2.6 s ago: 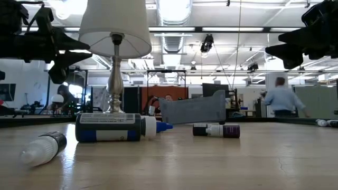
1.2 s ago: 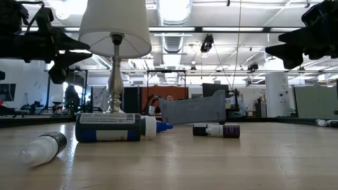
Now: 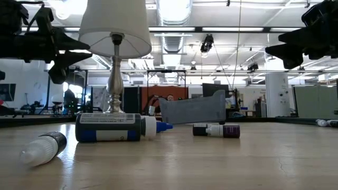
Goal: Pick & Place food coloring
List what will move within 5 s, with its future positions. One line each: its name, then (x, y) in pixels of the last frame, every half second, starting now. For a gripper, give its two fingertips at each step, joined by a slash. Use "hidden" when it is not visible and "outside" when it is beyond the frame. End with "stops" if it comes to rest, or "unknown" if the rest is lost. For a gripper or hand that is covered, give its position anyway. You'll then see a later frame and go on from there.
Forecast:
robot's right gripper: (277, 40)/(266, 51) (277, 40)/(266, 51) (277, 41)/(266, 51) (277, 41)/(266, 51) (277, 40)/(265, 51) (277, 41)/(266, 51) (277, 41)/(266, 51) (278, 40)/(265, 51) (277, 41)/(266, 51) (277, 35)/(265, 46) (260, 46)/(261, 66)

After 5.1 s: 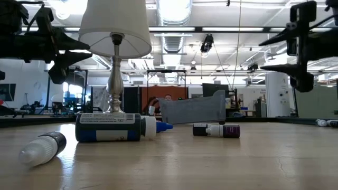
translucent gray plastic bin: (192, 109) (192, 109) (192, 109) (192, 109) (181, 109) (170, 111) stops
robot's right gripper: (258, 47)/(259, 67) (241, 45)/(252, 64) (258, 82)/(282, 95) (230, 93)/(245, 100) (205, 96)/(217, 104) (184, 86)/(194, 93) (224, 99)/(234, 101) (337, 81)/outside outside outside outside

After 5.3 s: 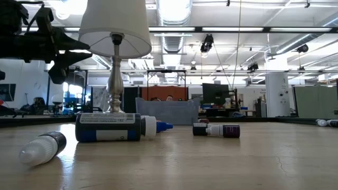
small dark red food coloring bottle: hidden (218, 66) (179, 74) (164, 90) (155, 97) (150, 101) (148, 101) hidden hidden hidden hidden
robot's right gripper: outside (211, 65)/(216, 68) (175, 76)/(178, 78) (164, 98)/(167, 99) (142, 97)/(144, 98) (143, 105)/(145, 106) (144, 100)/(147, 102) (146, 102)/(150, 105) (152, 97)/(156, 99) (204, 77)/(207, 80) (226, 100)/(227, 104)

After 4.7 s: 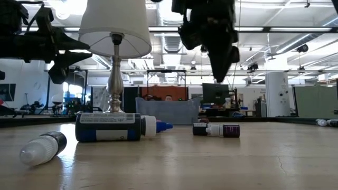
red food coloring bottle with white cap: (44, 149) (44, 149) (44, 149) (44, 149) (44, 149) (44, 149) (71, 145) (86, 145) stops
robot's right gripper: (218, 80)/(221, 84) (214, 112)/(215, 116) (143, 100)/(153, 115) (17, 73)/(70, 109) (15, 111)/(73, 135) (22, 138)/(76, 155) (89, 162)/(126, 168) (129, 143)/(148, 146) (72, 101)/(105, 115) (74, 116)/(106, 128) (68, 115)/(96, 126)

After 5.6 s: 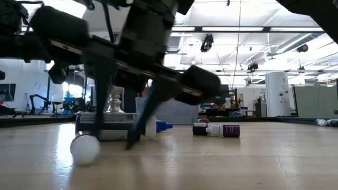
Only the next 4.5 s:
red food coloring bottle with white cap: (86, 148) (80, 149) (75, 149) (70, 150) (70, 150) (70, 150) (70, 149) (66, 141) (51, 137) (50, 137)
robot's right gripper: (101, 144)/(128, 150) (93, 105)/(123, 115) (75, 94)/(100, 107) (81, 104)/(82, 110) (33, 116)/(44, 119) (46, 150)/(56, 145) (54, 154)/(60, 151) (49, 105)/(55, 107) (65, 46)/(65, 46) (157, 94)/(162, 97)

